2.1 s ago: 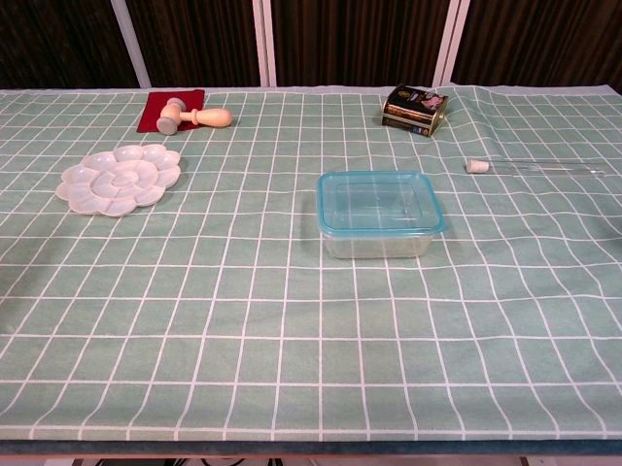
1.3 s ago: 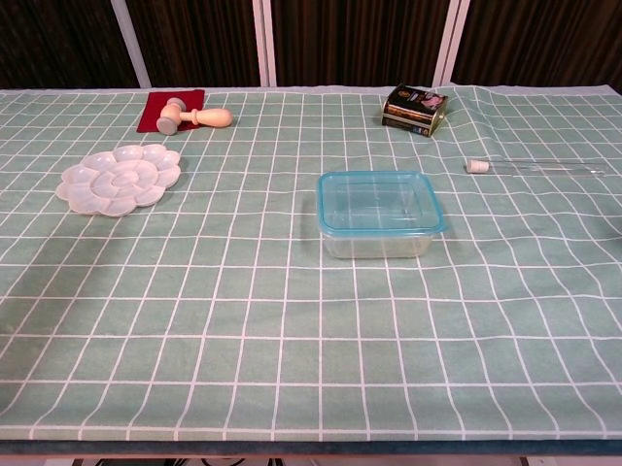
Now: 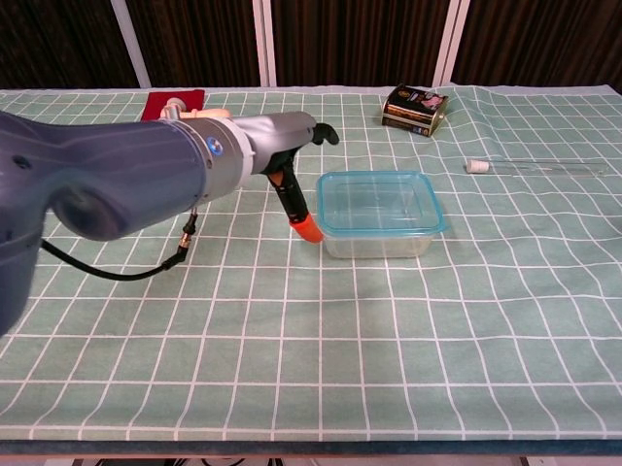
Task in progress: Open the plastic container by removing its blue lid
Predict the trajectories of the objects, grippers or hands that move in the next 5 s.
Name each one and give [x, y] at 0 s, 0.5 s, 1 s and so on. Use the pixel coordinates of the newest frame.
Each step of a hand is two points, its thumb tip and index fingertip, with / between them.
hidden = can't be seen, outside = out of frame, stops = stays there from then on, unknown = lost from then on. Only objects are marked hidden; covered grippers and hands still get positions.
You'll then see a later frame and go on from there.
clear plastic container: [377, 217] [379, 217] [379, 208] [347, 202] [325, 217] [328, 253] [342, 263] [350, 268] [355, 279] stops
blue plastic lid: [379, 203] [381, 203] [381, 195] [349, 190] [326, 207] [329, 244] [343, 253] [351, 257] [357, 269] stops
left robot hand: [321, 239]/[336, 143] [360, 250]/[369, 158] [371, 245]/[383, 158] [327, 237]/[366, 156] [286, 252]/[357, 171] [284, 285]/[364, 206] [299, 296]/[377, 216] [308, 302]/[384, 220] [312, 313]/[390, 231] stops
right robot hand: outside outside outside outside outside [546, 317]/[527, 186] [442, 365]/[432, 230] [398, 352]/[403, 223] [389, 335]/[402, 212] [389, 330]/[407, 210] [386, 326]/[409, 209]

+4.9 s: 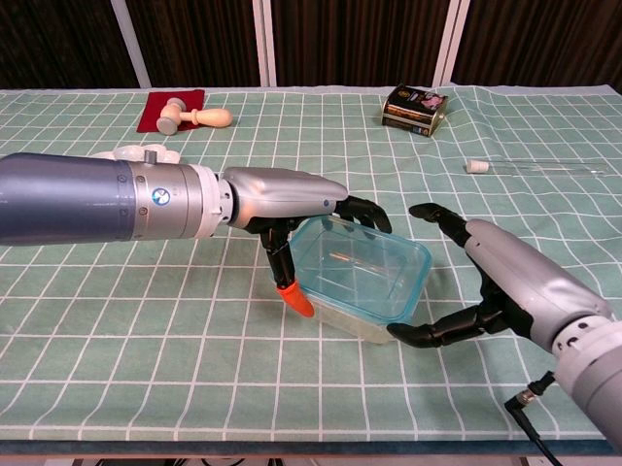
blue plastic lid: [358, 269] [356, 266] [355, 261] [357, 261] [355, 257] [361, 256] [363, 253] [363, 245] [361, 247] [375, 234] [377, 207]
left robot hand: [312, 316]/[390, 233] [311, 315]/[389, 234] [312, 313]/[391, 235] [316, 313]/[396, 225] [314, 315]/[396, 226] [320, 322]/[404, 230] [320, 319]/[403, 225] [322, 307]/[401, 213] [320, 313]/[400, 218] [320, 299]/[403, 209] [317, 274]/[402, 176]
right robot hand: [387, 327]/[409, 211] [381, 318]/[409, 200] [370, 309]/[396, 183] [378, 311]/[400, 184] [367, 301]/[389, 173] [376, 283]/[395, 156] [383, 278]/[403, 181] [384, 278]/[403, 249] [379, 278]/[401, 253] [390, 260]/[421, 262] [394, 233]/[426, 245]

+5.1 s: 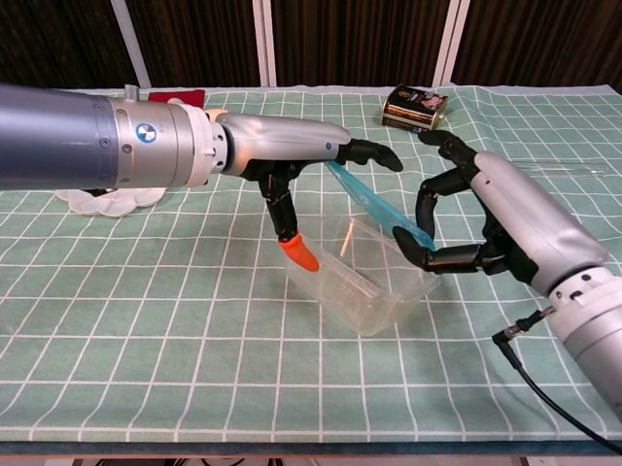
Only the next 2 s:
clear plastic container: [361, 276] [313, 289] [303, 294] stops
blue plastic lid: [377, 202] [412, 195] [446, 190] [524, 176] [598, 155]
left robot hand: [317, 269]/[401, 170] [274, 249]/[355, 145] [233, 221]/[311, 111] [150, 189]/[218, 65] [78, 176]/[138, 41]
right robot hand: [395, 228]/[428, 242] [422, 176]/[447, 189] [457, 163]/[480, 176] [535, 148]/[555, 159] [605, 123]/[620, 135]

